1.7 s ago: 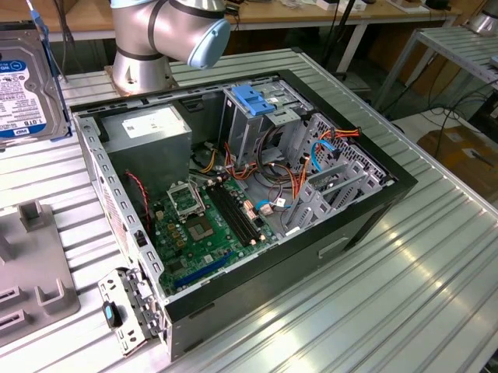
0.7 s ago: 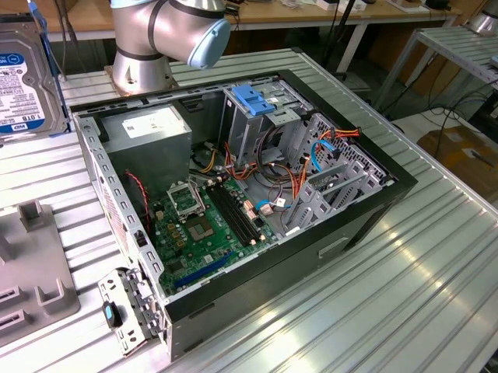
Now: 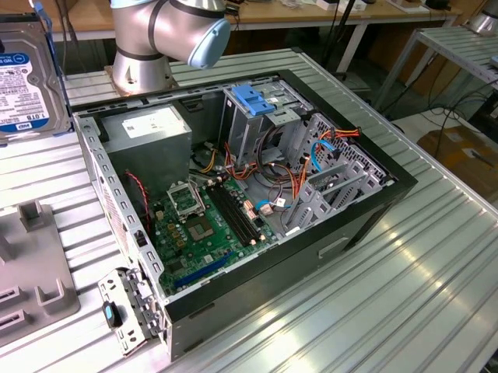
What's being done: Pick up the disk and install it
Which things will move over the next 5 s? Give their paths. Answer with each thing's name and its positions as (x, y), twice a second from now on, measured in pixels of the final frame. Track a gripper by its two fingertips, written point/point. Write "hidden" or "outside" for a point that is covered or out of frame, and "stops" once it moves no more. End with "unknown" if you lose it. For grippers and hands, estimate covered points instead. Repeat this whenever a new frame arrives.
hard disk in blue caddy: (23, 79) (30, 78) (38, 77) (50, 76) (61, 74) (72, 73) (89, 71) (104, 69) (119, 68) (133, 66) (144, 64)
gripper: outside (2, 44)/(5, 57) (14, 43)/(18, 56) (29, 42)/(33, 54) (44, 40)/(49, 52) (65, 38)/(70, 50) (87, 36)/(93, 48) (104, 35)/(110, 46) (116, 34)/(123, 44) (131, 32)/(138, 43) (146, 31)/(153, 41)

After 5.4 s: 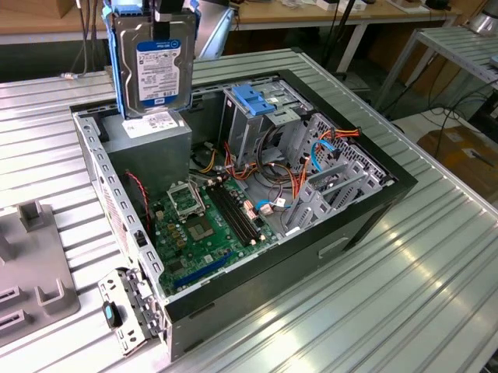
hard disk in blue caddy: (153, 64) (163, 62) (172, 61) (182, 60) (182, 60) (183, 60) (184, 61) (186, 60) (193, 59) (203, 58) (210, 56)
gripper: (155, 30)/(162, 40) (168, 29)/(175, 39) (180, 28)/(188, 38) (184, 28)/(192, 37) (184, 28)/(192, 37) (184, 28)/(192, 37) (185, 29)/(193, 39) (186, 29)/(194, 39) (194, 28)/(202, 38) (207, 27)/(215, 36) (213, 27)/(221, 36)

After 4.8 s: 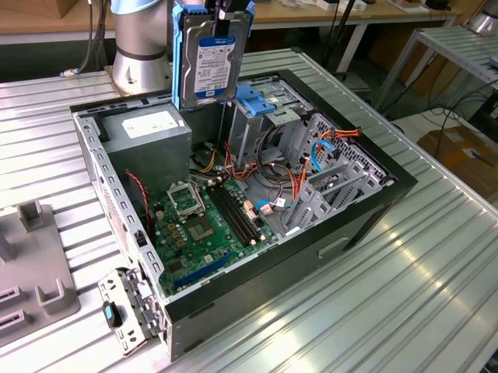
hard disk in blue caddy: (209, 58) (210, 55) (215, 52) (226, 52) (238, 51) (249, 50) (261, 49) (266, 48) (271, 48) stops
gripper: (213, 27)/(221, 36) (213, 26)/(221, 35) (213, 22)/(221, 31) (215, 22)/(224, 31) (228, 21)/(237, 30) (246, 20)/(255, 28) (266, 18)/(275, 26) (278, 17)/(287, 25) stops

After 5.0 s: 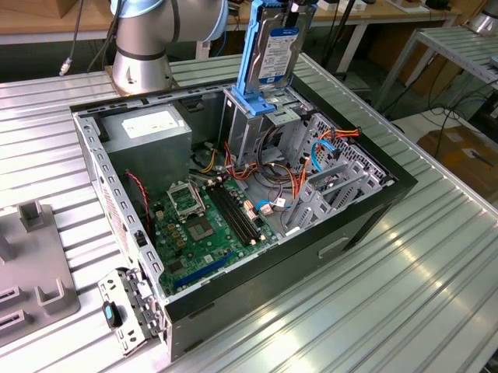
hard disk in blue caddy: (272, 47) (275, 49) (277, 51) (279, 52) (281, 54) (282, 55) (282, 55) (282, 56) (284, 57) stops
gripper: (279, 17)/(288, 25) (281, 18)/(290, 26) (283, 20)/(293, 28) (285, 22)/(295, 30) (288, 24)/(297, 32) (289, 24)/(298, 33) (289, 24)/(298, 33) (289, 25)/(299, 33) (291, 26)/(300, 34) (292, 27)/(302, 36) (294, 29)/(304, 37)

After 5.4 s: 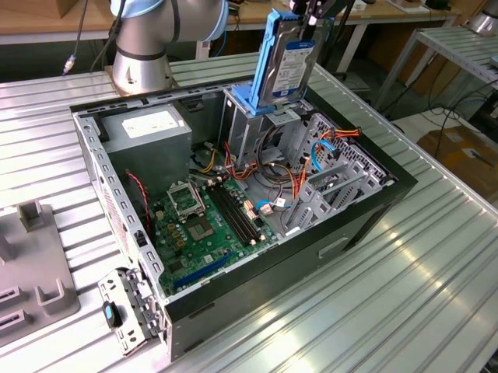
hard disk in blue caddy: (287, 61) (288, 62) (290, 63) (291, 64) (293, 66) (294, 67) (296, 68) (298, 70) (300, 72) stops
gripper: (295, 29)/(305, 38) (297, 30)/(306, 39) (298, 31)/(308, 40) (299, 32)/(309, 41) (301, 34)/(311, 42) (303, 35)/(313, 44) (305, 36)/(315, 45) (306, 37)/(317, 46) (309, 39)/(320, 48) stops

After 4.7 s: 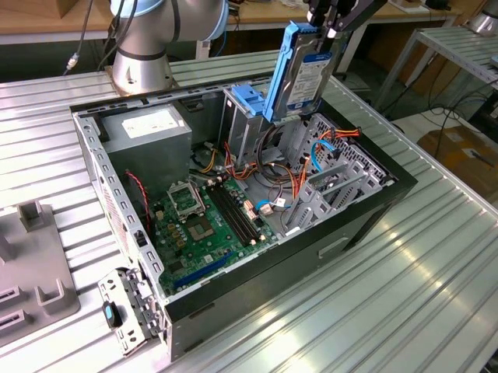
hard disk in blue caddy: (302, 73) (304, 74) (306, 76) (308, 77) (310, 78) (310, 78) (310, 78) (312, 79) (315, 82) (318, 85) (322, 87)
gripper: (312, 41)/(322, 50) (312, 41)/(323, 50) (314, 43)/(325, 52) (317, 44)/(328, 54) (321, 46)/(331, 56) (321, 46)/(332, 56) (321, 46)/(332, 56) (321, 46)/(332, 56) (326, 50)/(337, 60) (332, 54)/(343, 64) (333, 55)/(345, 65)

